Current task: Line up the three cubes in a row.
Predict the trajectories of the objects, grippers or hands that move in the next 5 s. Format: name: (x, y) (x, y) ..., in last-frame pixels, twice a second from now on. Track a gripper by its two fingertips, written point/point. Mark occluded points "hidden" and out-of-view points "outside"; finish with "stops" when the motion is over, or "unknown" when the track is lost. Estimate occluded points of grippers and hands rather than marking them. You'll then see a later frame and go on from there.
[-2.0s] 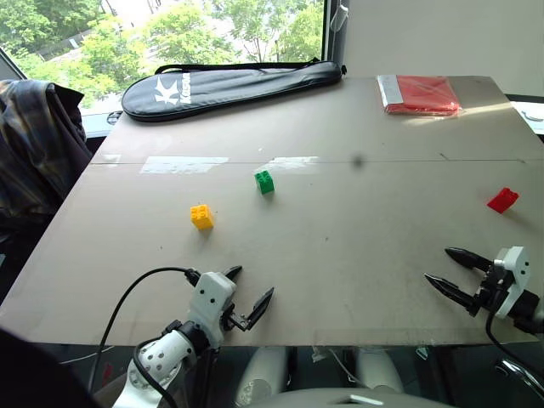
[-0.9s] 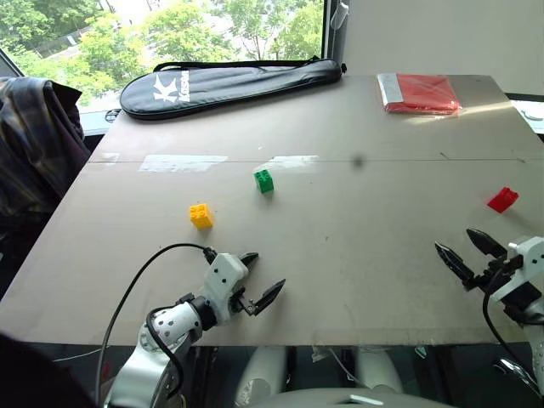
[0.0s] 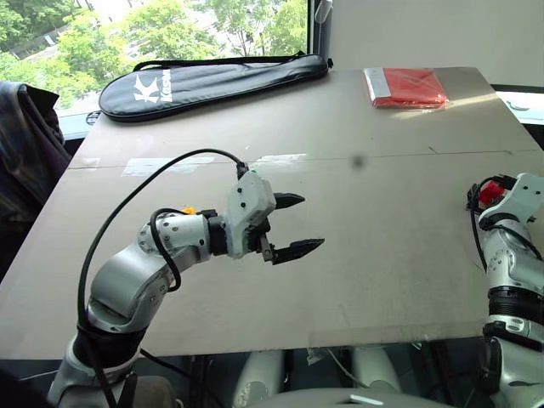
red cube: (490, 193) (488, 188) (426, 194) (382, 230) (376, 224) (378, 229) (383, 229) (382, 226) (382, 224) (388, 224) (389, 224)
green cube: hidden hidden (249, 182) (250, 181) (250, 181) (250, 181) (250, 181) (250, 181) (251, 181) (258, 178) (260, 178)
left gripper: (305, 199)/(325, 240) (308, 199)/(327, 241) (299, 220)/(314, 263) (289, 233)/(303, 277) (288, 230)/(303, 275) (288, 229)/(303, 273) (291, 228)/(306, 273) (292, 228)/(308, 273) (292, 229)/(308, 274) (250, 218)/(278, 247) (235, 196)/(278, 201)
right gripper: (473, 186)/(506, 184) (478, 185)/(499, 183) (411, 194)/(426, 183) (372, 241)/(371, 221) (368, 235)/(365, 216) (371, 241)/(363, 208) (378, 241)/(370, 206) (387, 236)/(375, 201) (392, 228)/(384, 193) (429, 235)/(430, 198) (434, 235)/(442, 197)

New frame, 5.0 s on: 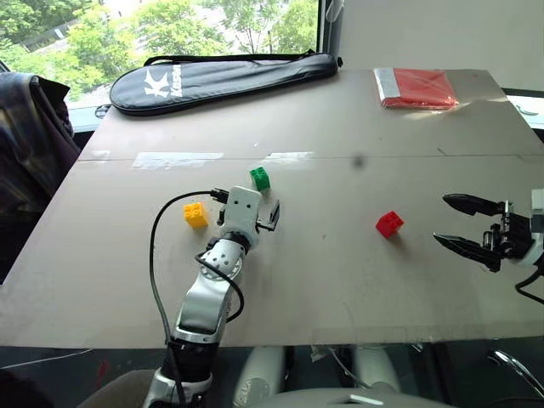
green cube: (260, 178) (263, 178) hidden hidden (339, 221) (345, 226) (348, 228) (350, 229) (347, 229) stops
left gripper: (235, 196)/(278, 201) (240, 176)/(279, 178) (254, 177)/(276, 178) (287, 193)/(302, 200) (328, 214)/(336, 226) (342, 217)/(347, 238) (343, 213)/(349, 243) (339, 212)/(345, 247) (314, 216)/(320, 256) (294, 222)/(301, 266) (293, 216)/(302, 263)
right gripper: (434, 235)/(442, 197) (439, 225)/(455, 191) (439, 222)/(456, 190) (440, 237)/(456, 203) (442, 257)/(455, 221) (442, 263)/(455, 227) (440, 264)/(455, 228) (432, 263)/(449, 230) (395, 258)/(418, 234) (374, 234)/(400, 220) (373, 222)/(396, 217)

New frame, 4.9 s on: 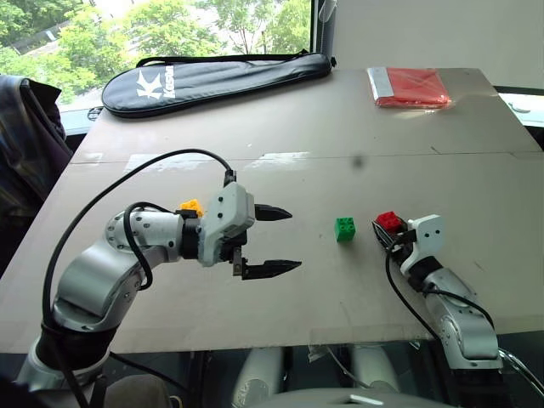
yellow cube: (192, 212) (192, 212) hidden hidden (185, 215) (187, 215) (192, 213) (197, 210) (215, 213) (254, 222) (292, 231)
left gripper: (292, 216)/(302, 263) (297, 215)/(303, 265) (297, 215)/(302, 265) (295, 214)/(302, 263) (294, 213)/(303, 260) (270, 210)/(289, 246) (231, 211)/(261, 231) (192, 212)/(232, 216) (196, 214)/(233, 214) (242, 219)/(264, 227) (288, 225)/(295, 240)
right gripper: (373, 222)/(395, 216) (373, 224)/(397, 221) (357, 229)/(400, 223) (362, 228)/(403, 218) (368, 227)/(407, 214) (376, 233)/(409, 213) (394, 250)/(417, 219) (413, 267)/(425, 226) (416, 267)/(427, 223) (414, 266)/(427, 224) (411, 266)/(426, 224)

